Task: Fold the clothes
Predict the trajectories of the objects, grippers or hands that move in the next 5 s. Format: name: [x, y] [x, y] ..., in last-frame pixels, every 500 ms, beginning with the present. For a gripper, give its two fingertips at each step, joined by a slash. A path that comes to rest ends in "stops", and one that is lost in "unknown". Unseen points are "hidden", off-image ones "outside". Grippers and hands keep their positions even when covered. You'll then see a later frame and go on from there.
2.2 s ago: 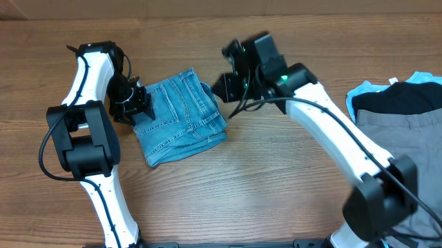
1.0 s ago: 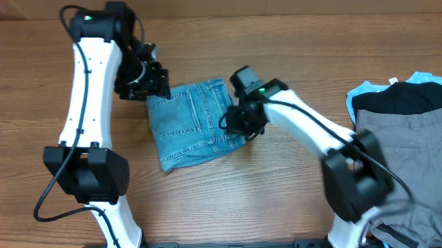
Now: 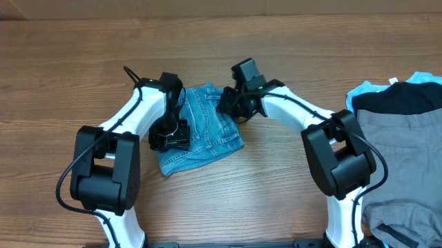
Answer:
folded blue denim shorts: [195, 127] [191, 133] [191, 133] [194, 131] [196, 126] [195, 122] [196, 125] [200, 134] [200, 134] [204, 133] [205, 135]
robot's left gripper: [164, 152]/[184, 150] [147, 127]/[177, 123] [139, 124]/[162, 118] [160, 155]/[169, 153] [156, 116]/[174, 112] [147, 117]/[169, 111] [147, 144]/[171, 138] [137, 104]/[166, 97] [148, 139]/[173, 133] [161, 153]/[186, 142] [187, 143]/[195, 136]
robot's right gripper: [225, 108]/[225, 108] [258, 101]/[259, 101] [245, 114]/[245, 114] [228, 138]/[228, 138] [241, 162]/[241, 162] [236, 93]/[237, 93] [234, 121]/[234, 121] [239, 148]/[239, 148] [233, 129]/[233, 129] [231, 146]/[231, 146] [231, 147]/[231, 147]

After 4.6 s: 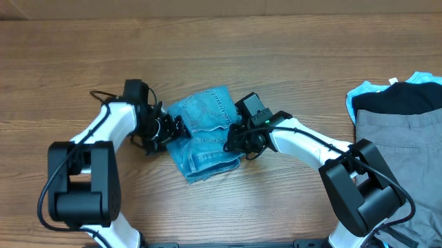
folded blue denim shorts: [204, 133] [205, 136] [205, 138] [204, 138] [204, 134] [205, 128] [205, 121] [156, 68] [94, 63] [83, 60] [84, 63]
robot's left gripper: [170, 148]/[191, 136] [186, 146]/[194, 138] [169, 160]/[175, 140] [171, 155]/[175, 139] [180, 148]/[188, 136] [194, 145]/[199, 140] [186, 120]/[187, 119] [131, 53]/[131, 51] [85, 80]/[85, 77] [75, 72]/[73, 68] [92, 92]/[81, 65]
robot's right gripper: [231, 146]/[231, 146] [231, 148]/[231, 148] [225, 152]/[226, 152] [217, 164]/[217, 164] [217, 165]/[217, 165] [218, 164]/[218, 164] [249, 146]/[249, 146] [267, 138]/[267, 138] [268, 139]/[269, 139] [271, 144]/[271, 144] [272, 146]/[272, 146]

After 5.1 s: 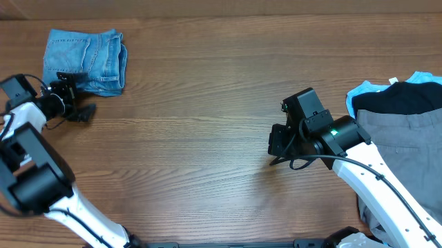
robot's left gripper: [94, 103]/[87, 74] [102, 103]/[136, 90] [107, 166]/[153, 167] [103, 169]/[149, 168] [102, 169]/[149, 168] [102, 169]/[149, 168] [102, 169]/[148, 168] [102, 169]/[148, 168] [102, 169]/[148, 168] [95, 175]/[142, 172] [81, 153]/[124, 141]
robot's right gripper: [272, 146]/[272, 146] [278, 125]/[283, 126] [290, 113]/[328, 113] [289, 122]/[327, 122] [296, 130]/[337, 134] [339, 101]/[376, 114] [323, 142]/[353, 151] [322, 139]/[351, 147] stops

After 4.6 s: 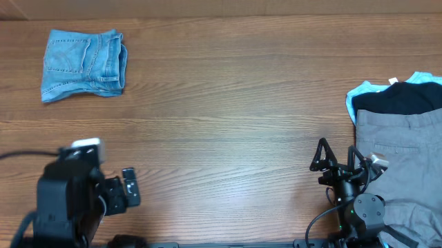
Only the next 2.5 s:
robot's left gripper: [84, 177]/[131, 170] [85, 148]/[127, 138] [104, 141]/[143, 137] [115, 147]/[151, 143] stops

